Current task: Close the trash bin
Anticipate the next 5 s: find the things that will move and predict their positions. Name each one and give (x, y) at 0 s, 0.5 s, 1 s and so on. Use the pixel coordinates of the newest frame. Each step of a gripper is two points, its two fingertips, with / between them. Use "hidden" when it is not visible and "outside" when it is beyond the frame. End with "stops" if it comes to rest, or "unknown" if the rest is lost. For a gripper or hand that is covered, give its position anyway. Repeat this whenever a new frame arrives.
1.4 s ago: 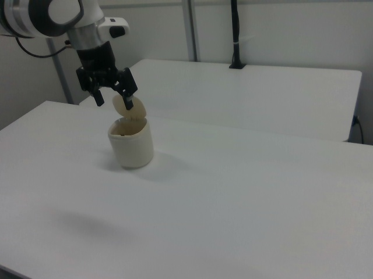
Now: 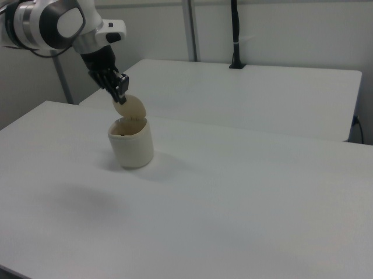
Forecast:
cream trash bin lid: (129, 108) (129, 108) (129, 108) (129, 108) (129, 108) (129, 113) (128, 120) (128, 126) stops
gripper: (125, 102)/(119, 100) (123, 84)/(123, 84) (129, 78)/(129, 78) (126, 85)/(126, 84) (128, 95)/(128, 94) (123, 106)/(123, 106) (122, 121)/(122, 121) (123, 131)/(123, 131) (122, 128)/(122, 128) (113, 118)/(111, 110) (101, 117)/(88, 107)

